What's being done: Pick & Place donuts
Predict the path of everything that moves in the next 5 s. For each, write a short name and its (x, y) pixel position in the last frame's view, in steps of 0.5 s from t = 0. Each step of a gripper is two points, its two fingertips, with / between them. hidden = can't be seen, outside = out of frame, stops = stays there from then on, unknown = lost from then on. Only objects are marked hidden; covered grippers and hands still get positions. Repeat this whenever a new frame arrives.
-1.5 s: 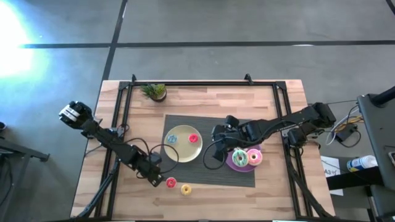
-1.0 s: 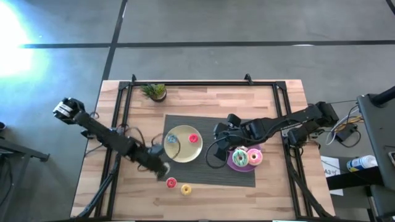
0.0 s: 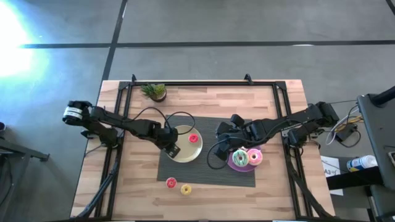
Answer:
small red donut: (171, 183) (171, 183) (171, 183) (171, 183) (171, 183) (174, 171) (179, 141) (182, 133) stops
robot's left gripper: (173, 147)/(176, 149) (173, 145)/(175, 148) (171, 156)/(173, 159) (170, 174)/(170, 178) (173, 179)/(174, 184) (173, 178)/(173, 178) (182, 136)/(182, 136) (182, 130)/(184, 133) (181, 145)/(182, 149) (186, 177)/(185, 181) (189, 186)/(188, 190)
robot's right gripper: (218, 136)/(219, 134) (218, 137)/(219, 134) (220, 138)/(222, 135) (221, 139)/(223, 136) (223, 142)/(225, 139) (224, 142)/(225, 139) (223, 141)/(225, 138) (223, 140)/(225, 137) (223, 140)/(225, 137) (225, 140)/(226, 137) (226, 143)/(227, 140)

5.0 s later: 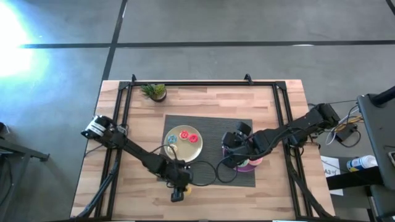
small yellow donut: (186, 189) (186, 175) (186, 162) (186, 151) stops
robot's left gripper: (189, 186)/(188, 190) (188, 186)/(188, 187) (191, 149)/(191, 149) (188, 147)/(188, 150) (183, 139)/(184, 143) (168, 140)/(170, 142) (169, 143)/(167, 146) (159, 132)/(157, 136) (158, 125)/(156, 128) (154, 123)/(153, 128) (156, 126)/(155, 131)
robot's right gripper: (226, 143)/(227, 140) (226, 143)/(227, 140) (226, 142)/(228, 139) (227, 140)/(228, 138) (231, 140)/(233, 137) (257, 139)/(258, 138) (259, 125)/(261, 123) stops

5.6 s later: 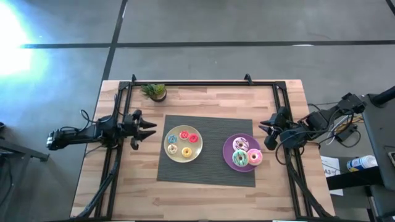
robot's right gripper: (259, 126)/(260, 123) (259, 126)/(261, 123) (255, 127)/(256, 124) (256, 127)/(256, 123) (257, 134)/(256, 130) (257, 134)/(256, 131) (252, 138)/(251, 135) (250, 134)/(250, 132) stops

